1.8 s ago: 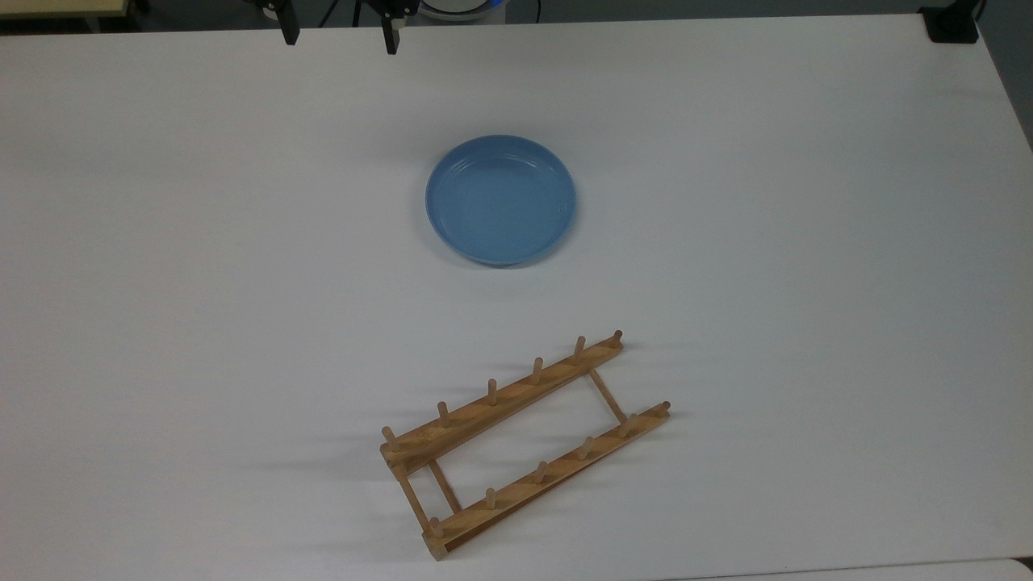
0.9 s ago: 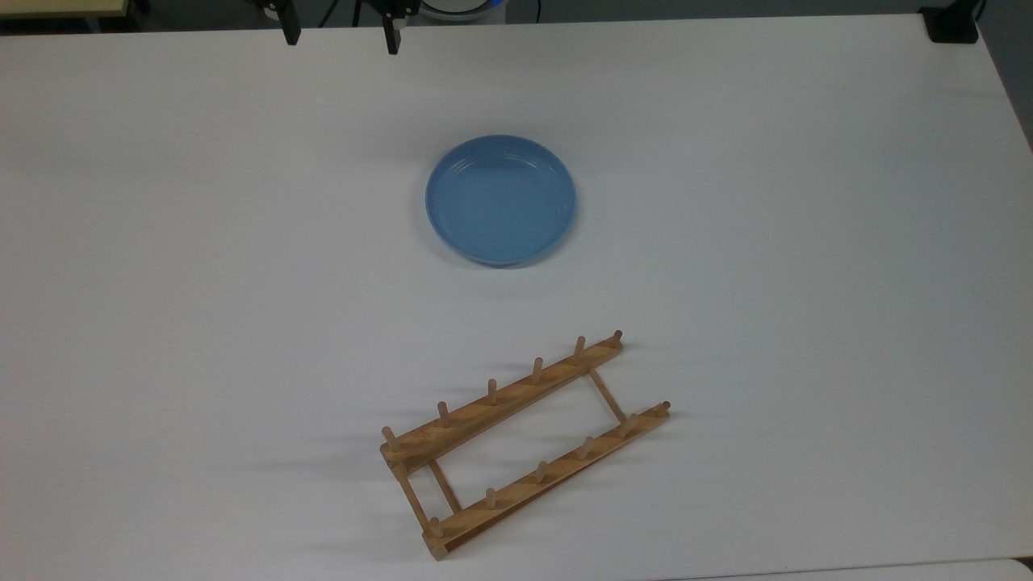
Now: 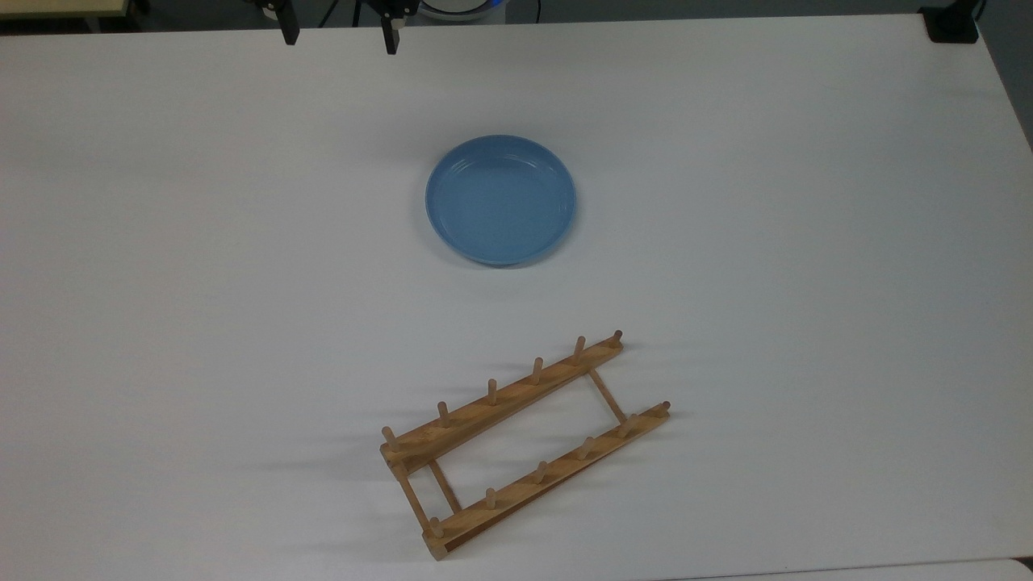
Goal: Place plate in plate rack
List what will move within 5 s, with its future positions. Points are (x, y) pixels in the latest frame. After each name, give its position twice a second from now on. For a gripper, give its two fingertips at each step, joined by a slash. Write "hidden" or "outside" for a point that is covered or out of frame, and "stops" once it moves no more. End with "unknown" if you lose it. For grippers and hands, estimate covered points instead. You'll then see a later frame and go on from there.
blue plate: (500, 200) (500, 200) (500, 200) (500, 200) (500, 200) (503, 199) (522, 217) (521, 220) (520, 228) (518, 235) (524, 222)
gripper: (299, 40)/(389, 48) (296, 42)/(389, 39) (306, 64)/(391, 51) (335, 156)/(409, 143) (380, 212)/(449, 199) (418, 234)/(473, 227) (446, 236)/(450, 235) (446, 241)/(450, 240) (445, 245)/(449, 245) (438, 230)/(442, 229) (429, 181)/(434, 181)

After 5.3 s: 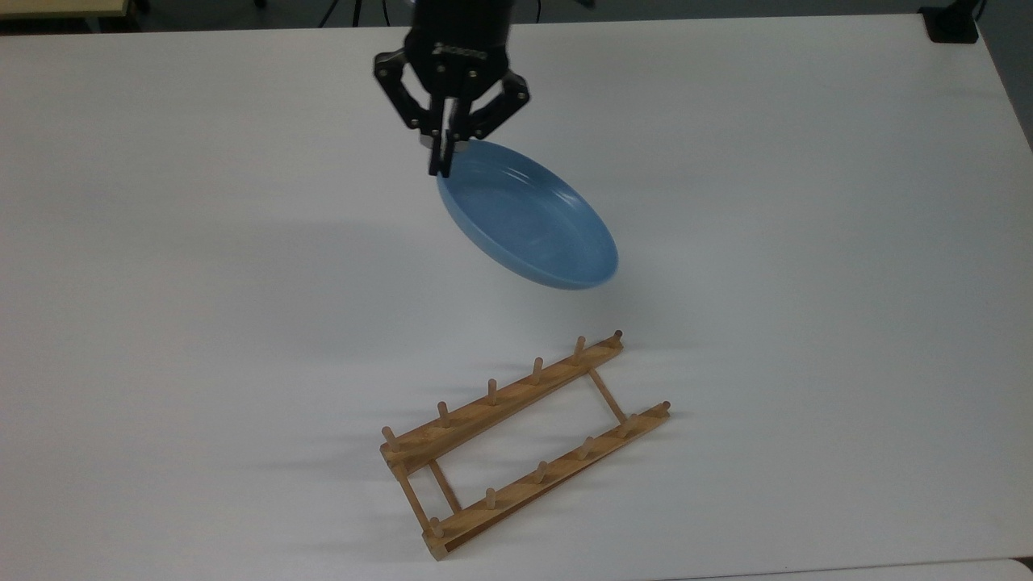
blue plate: (528, 215) (575, 275) (635, 325) (653, 353) (652, 364) (644, 365) (639, 361) (635, 361) (623, 358) (632, 342) (645, 332)
gripper: (433, 168)/(438, 169) (493, 205)/(497, 207) (560, 247)/(565, 249) (582, 284)/(586, 287) (585, 291)/(589, 293) (573, 293)/(577, 296) (568, 297)/(572, 299) (566, 297)/(570, 299) (551, 287)/(555, 290) (567, 256)/(570, 259) (587, 251)/(590, 255)

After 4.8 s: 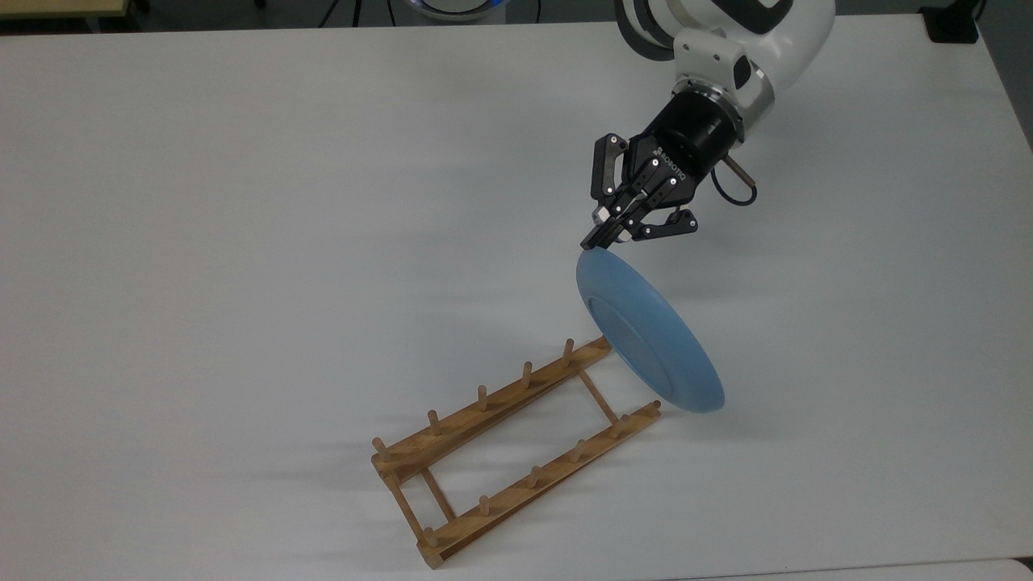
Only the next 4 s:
blue plate: (649, 329) (637, 338) (636, 348) (635, 356) (626, 368) (621, 374) stops
gripper: (588, 247)/(592, 251) (580, 256)/(583, 259) (581, 270)/(584, 274) (580, 277)/(583, 281) (565, 262)/(597, 298) (559, 232)/(619, 296) (594, 138)/(670, 196) (520, 4)/(600, 50) outside

